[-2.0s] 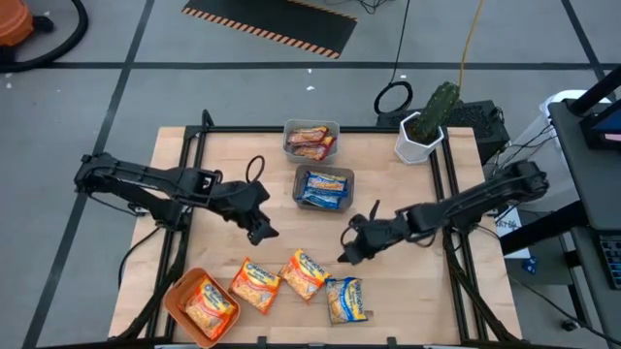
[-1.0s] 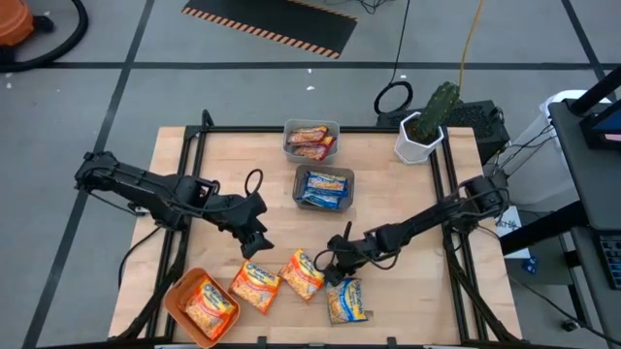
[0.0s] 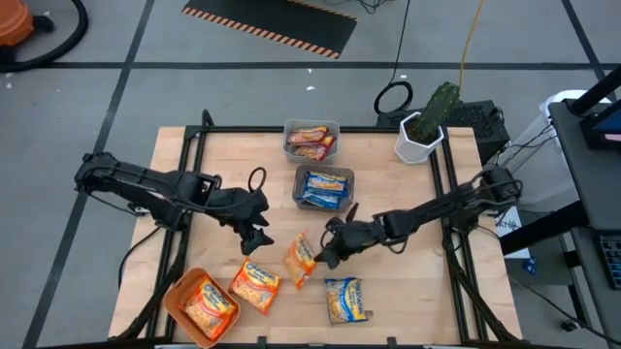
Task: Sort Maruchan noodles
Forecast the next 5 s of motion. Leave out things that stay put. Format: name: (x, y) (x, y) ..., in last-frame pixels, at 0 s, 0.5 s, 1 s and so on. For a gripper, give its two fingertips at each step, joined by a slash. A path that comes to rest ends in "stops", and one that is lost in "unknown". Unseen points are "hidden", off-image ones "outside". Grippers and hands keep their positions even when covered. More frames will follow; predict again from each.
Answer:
orange ramen packet: (300, 260) (311, 241) (329, 235) (345, 241) (345, 240) (345, 241) (345, 238) (335, 237) (341, 241) (347, 245) (344, 239)
robot's left gripper: (268, 224)/(273, 242) (280, 210)/(283, 228) (296, 181)/(298, 197) (301, 181)/(307, 193) (304, 211)/(310, 223) (302, 225)/(305, 239) (296, 230)/(298, 246) (296, 228)/(299, 244) (299, 231)/(310, 242) (317, 236)/(329, 241) (337, 233)/(344, 246)
robot's right gripper: (314, 259)/(314, 259) (318, 234)/(318, 234) (323, 213)/(323, 213) (353, 210)/(353, 209) (360, 243)/(365, 238) (360, 253)/(367, 248) (360, 253)/(365, 246) (354, 249)/(354, 249) (352, 256)/(352, 256) (353, 257)/(353, 257) (355, 241)/(355, 241)

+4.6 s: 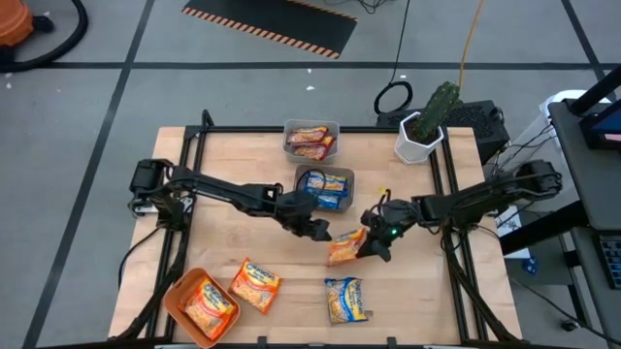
orange ramen packet: (348, 246) (343, 237) (339, 228) (334, 219) (318, 221) (303, 224) (251, 251) (205, 290) (193, 304) (201, 306) (204, 304)
robot's left gripper: (317, 235)/(330, 240) (335, 232)/(342, 248) (328, 218)/(335, 238) (334, 213)/(340, 232) (335, 219)/(337, 229) (300, 214)/(299, 225) (245, 230)/(241, 242) (203, 278)/(193, 287) (194, 293)/(183, 302) (200, 278)/(192, 287) (203, 272)/(195, 281)
robot's right gripper: (355, 256)/(355, 256) (354, 236)/(354, 236) (349, 223)/(349, 223) (345, 212)/(345, 212) (343, 211)/(343, 211) (344, 190)/(343, 192) stops

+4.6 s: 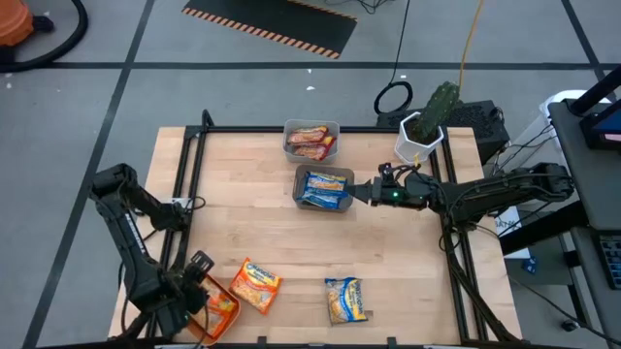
orange ramen packet: (203, 306) (204, 303) (205, 300) (207, 299) (208, 298) (209, 296) (208, 291) stops
orange plastic container: (203, 308) (204, 305) (205, 302) (205, 301) (206, 300) stops
robot's left gripper: (201, 277)/(194, 286) (202, 273)/(195, 282) (202, 283)/(192, 300) (178, 312)/(164, 330) (181, 325)/(172, 337) (188, 329)/(184, 336) (192, 312)/(188, 319) (194, 277)/(191, 284) (222, 232)/(222, 239) (231, 221)/(231, 228) (232, 217)/(233, 223)
robot's right gripper: (344, 188)/(344, 189) (344, 189)/(345, 190) (344, 191)/(344, 193) (344, 206)/(345, 207) (351, 215)/(352, 216) (354, 212)/(354, 214) (351, 199)/(351, 202) (340, 204)/(342, 206) (351, 237)/(356, 238) (341, 271)/(345, 269) (354, 282)/(354, 271)

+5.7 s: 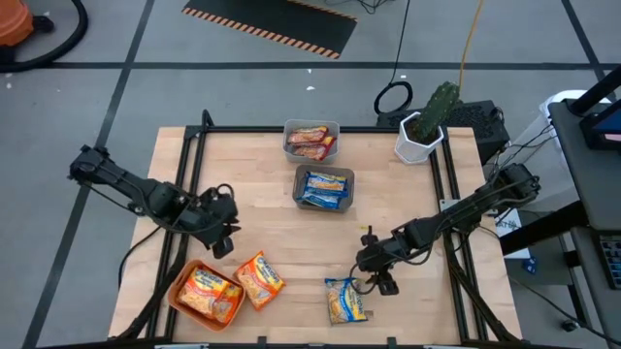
blue ramen packet: (345, 300) (345, 300) (342, 299) (339, 298) (337, 281) (335, 239) (332, 200) (327, 163) (323, 143) (322, 150) (320, 157)
robot's left gripper: (239, 222)/(241, 228) (255, 235)/(257, 241) (255, 232)/(258, 237) (258, 230)/(261, 235) (278, 242)/(281, 248) (291, 223)/(300, 235) (288, 213)/(297, 225) (282, 210)/(291, 223) (270, 199)/(277, 212) (260, 188)/(267, 202) (259, 183)/(266, 195)
robot's right gripper: (365, 284)/(361, 272) (366, 287)/(360, 276) (356, 294)/(350, 283) (352, 288)/(352, 287) (347, 271)/(347, 270) (345, 231)/(345, 231) (341, 178)/(341, 178) (336, 138)/(336, 138) (331, 134)/(331, 134) (327, 144)/(327, 144) (327, 145)/(327, 145)

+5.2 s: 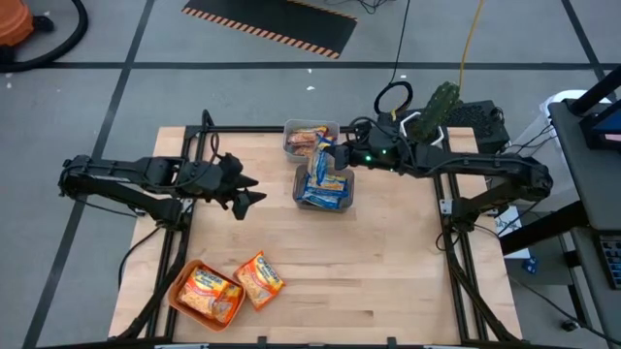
blue ramen packet: (319, 160) (323, 161) (317, 167) (315, 174) (321, 176) (325, 178) stops
robot's left gripper: (259, 182)/(266, 195) (259, 183)/(267, 194) (259, 186)/(266, 199) (258, 187)/(263, 203) (258, 182)/(263, 198) (256, 181)/(264, 194) (244, 223)/(255, 230) (250, 243)/(264, 247) (254, 249)/(269, 253) (256, 255)/(266, 257) (258, 253)/(259, 254)
robot's right gripper: (325, 147)/(325, 147) (330, 148)/(330, 148) (315, 162)/(315, 162) (315, 177)/(315, 177) (331, 185)/(332, 184) (340, 195)/(345, 192) (362, 186)/(366, 182) (366, 180)/(369, 174) (365, 179)/(368, 173) (366, 171)/(369, 166) (364, 164)/(368, 160)

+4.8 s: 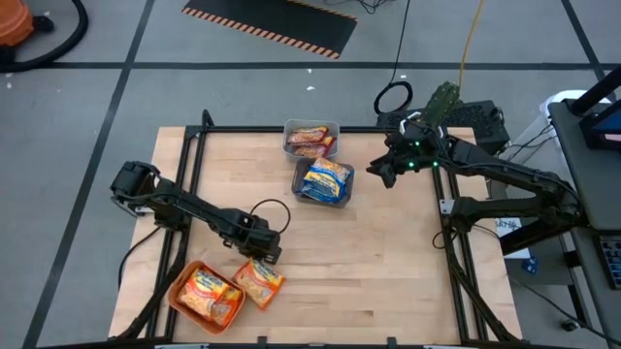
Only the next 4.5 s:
orange ramen packet: (258, 281) (253, 250) (255, 223) (266, 202) (273, 181) (277, 168) (280, 162) (284, 157) stops
robot's left gripper: (259, 256)/(261, 257) (256, 234)/(256, 234) (258, 200)/(258, 200) (270, 184)/(270, 184) (274, 166)/(274, 166) (277, 147)/(277, 147) (279, 132)/(279, 132) (282, 133)/(282, 133) (284, 135)/(284, 135) (287, 143)/(287, 143)
robot's right gripper: (366, 169)/(370, 163) (362, 159)/(366, 156) (350, 162)/(354, 160) (307, 185)/(312, 180) (292, 186)/(303, 170) (293, 178)/(302, 161) (289, 176)/(297, 158) (288, 167)/(296, 149) (286, 161)/(293, 149) (286, 163)/(290, 158)

